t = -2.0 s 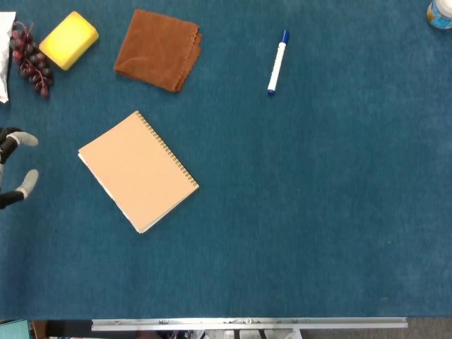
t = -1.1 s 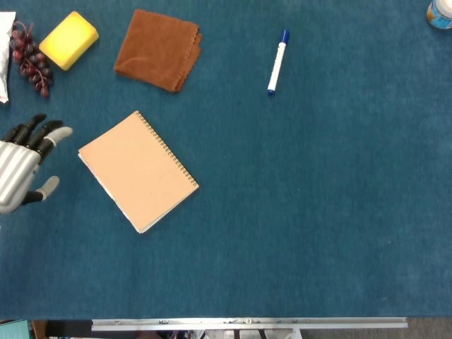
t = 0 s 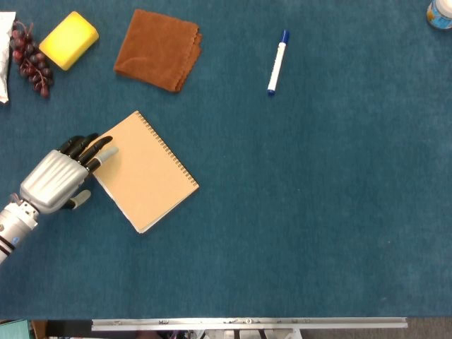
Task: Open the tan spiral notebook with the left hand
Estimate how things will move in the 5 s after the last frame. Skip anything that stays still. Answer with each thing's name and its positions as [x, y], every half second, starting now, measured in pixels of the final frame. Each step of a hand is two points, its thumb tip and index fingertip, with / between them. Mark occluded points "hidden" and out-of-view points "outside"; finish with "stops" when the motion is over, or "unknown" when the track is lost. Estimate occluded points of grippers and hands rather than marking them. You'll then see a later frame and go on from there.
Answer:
tan spiral notebook: [138, 171] [138, 171] [145, 166] [152, 163] [160, 163] [172, 163] [174, 161] [176, 159] [176, 160] [179, 157] [190, 153]
five-fingered robot hand: [90, 192]/[117, 149] [102, 183]/[127, 140] [108, 169]/[124, 118] [137, 154]/[148, 96] [178, 141]/[188, 81] [209, 141]/[219, 80] [223, 140]/[230, 74] [230, 132]/[233, 65] [237, 133]/[236, 69] [228, 126]/[227, 61] [182, 138]/[183, 71]

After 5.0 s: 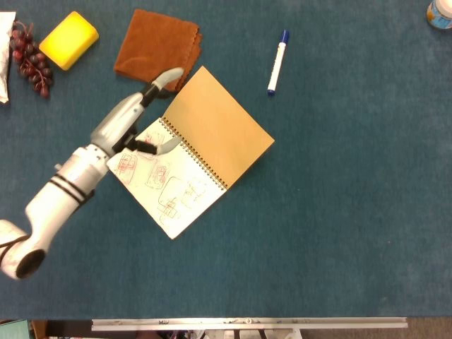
tan spiral notebook: [190, 153] [190, 153] [190, 153] [192, 155] [192, 155] [192, 155] [192, 155] [196, 161] [210, 186] stops
five-fingered robot hand: [182, 138]/[183, 71] [152, 183]/[169, 124] [176, 180]/[204, 131] [182, 179]/[216, 137] [177, 162]/[207, 114] [159, 157]/[181, 107] [158, 153]/[174, 104] [164, 161]/[175, 114] [178, 182]/[196, 135] [157, 206]/[194, 160] [157, 224]/[195, 179]

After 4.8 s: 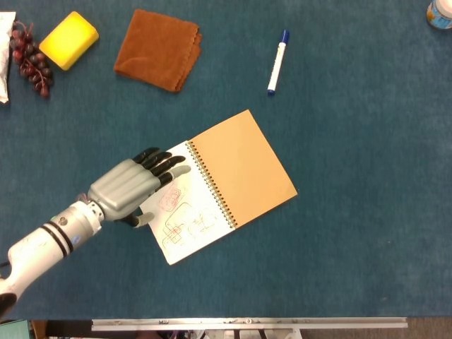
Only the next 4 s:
tan spiral notebook: [210, 186] [210, 186] [210, 186] [210, 186] [211, 183] [212, 177] [213, 173] stops
five-fingered robot hand: [153, 215]/[190, 169] [163, 238]/[203, 195] [176, 256]/[218, 217] [185, 263]/[230, 228] [184, 259]/[226, 224] [177, 242]/[217, 203] [157, 202]/[190, 156] [110, 176]/[121, 119] [66, 164]/[56, 100]

